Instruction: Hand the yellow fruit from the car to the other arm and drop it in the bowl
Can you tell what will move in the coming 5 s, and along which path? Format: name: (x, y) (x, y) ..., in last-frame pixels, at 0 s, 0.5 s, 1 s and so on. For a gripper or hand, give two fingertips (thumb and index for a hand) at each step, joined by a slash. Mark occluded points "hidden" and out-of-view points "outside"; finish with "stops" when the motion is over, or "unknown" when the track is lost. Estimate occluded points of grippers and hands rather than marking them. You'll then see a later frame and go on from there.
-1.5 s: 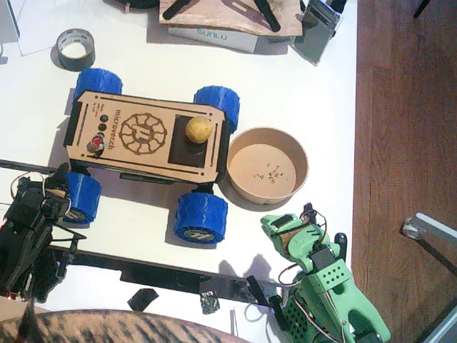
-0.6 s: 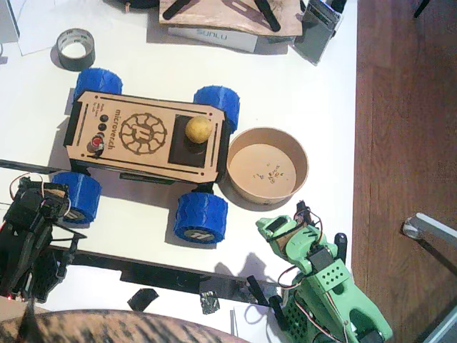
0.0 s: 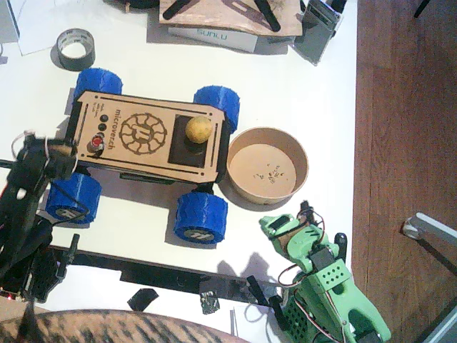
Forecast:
left gripper: (73, 143)/(74, 152) (67, 134)/(68, 143) (61, 125)/(62, 135) (70, 117)/(72, 131) (108, 111)/(112, 137) (145, 107)/(149, 140) (165, 108)/(167, 143) (184, 110)/(184, 146) (187, 112)/(188, 146) (192, 111)/(195, 145) (194, 112)/(197, 145)

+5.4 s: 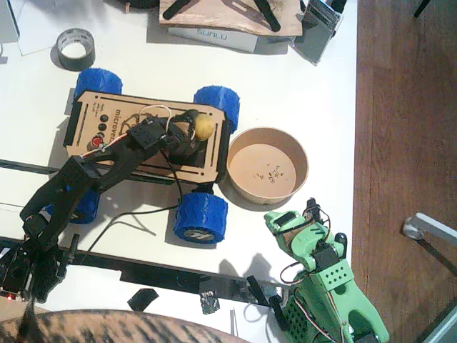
round yellow fruit: (201, 126) (201, 126) (202, 126) (200, 124) (188, 112) (168, 110) (156, 145) (165, 200) (171, 230) (174, 242) (174, 242)
left gripper: (198, 111)/(201, 144) (200, 109)/(202, 143) (201, 112)/(202, 141) (199, 112)/(199, 138) (186, 99)/(186, 125) (167, 97)/(166, 124) (153, 133)/(153, 160) (159, 187)/(162, 212) (168, 216)/(169, 240) (171, 227)/(171, 252) (171, 227)/(171, 252)
right gripper: (265, 216)/(267, 222) (265, 216)/(267, 222) (265, 216)/(267, 222) (266, 216)/(268, 222) (266, 216)/(268, 222) (263, 217)/(266, 223) (250, 226)/(255, 230) (227, 241)/(233, 241) (208, 256)/(216, 246) (194, 272)/(208, 245) (189, 272)/(205, 242)
human hand: outside outside outside outside outside outside (78, 3)/(79, 15) (89, 1)/(82, 7) outside outside outside

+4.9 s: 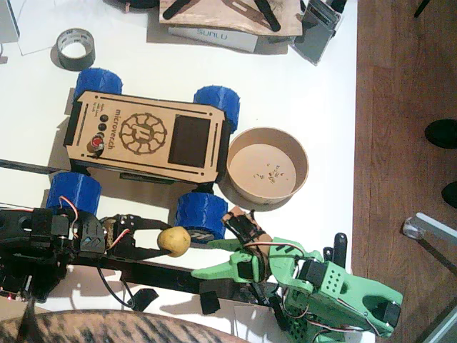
round yellow fruit: (174, 242) (174, 242) (174, 242) (174, 242) (173, 242) (173, 246) (173, 244) (173, 241) (172, 240) (175, 234) (184, 212)
left gripper: (171, 227)/(171, 252) (171, 227)/(171, 252) (171, 227)/(171, 252) (171, 227)/(171, 252) (171, 228)/(171, 252) (172, 232)/(171, 256) (172, 229)/(171, 253) (170, 227)/(171, 252) (170, 226)/(171, 251) (162, 197)/(171, 250) (161, 195)/(171, 250)
right gripper: (191, 274)/(207, 244) (181, 265)/(199, 237) (172, 256)/(192, 228) (163, 246)/(185, 219) (158, 240)/(180, 216) (157, 246)/(177, 226) (156, 251)/(177, 233) (160, 248)/(177, 234) (162, 246)/(177, 234) (165, 239)/(180, 228) (173, 216)/(187, 209)

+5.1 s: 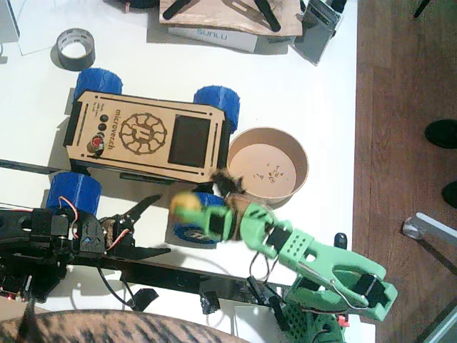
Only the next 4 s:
round yellow fruit: (186, 208) (227, 152) (259, 146) (278, 149) (275, 153) (270, 173) (269, 186) (279, 184) (281, 183)
left gripper: (161, 195)/(171, 250) (157, 187)/(164, 240) (118, 156)/(134, 196) (86, 176)/(87, 190) (71, 183)/(72, 192) (67, 185)/(69, 193) (57, 182)/(59, 191) (55, 181)/(57, 190) (54, 178)/(57, 190)
right gripper: (175, 211)/(189, 205) (218, 146)/(228, 156) (258, 135)/(261, 153) (279, 136)/(278, 156) (277, 140)/(275, 159) (278, 134)/(275, 161) (272, 147)/(271, 168) (257, 197)/(260, 207) (253, 218)/(256, 226)

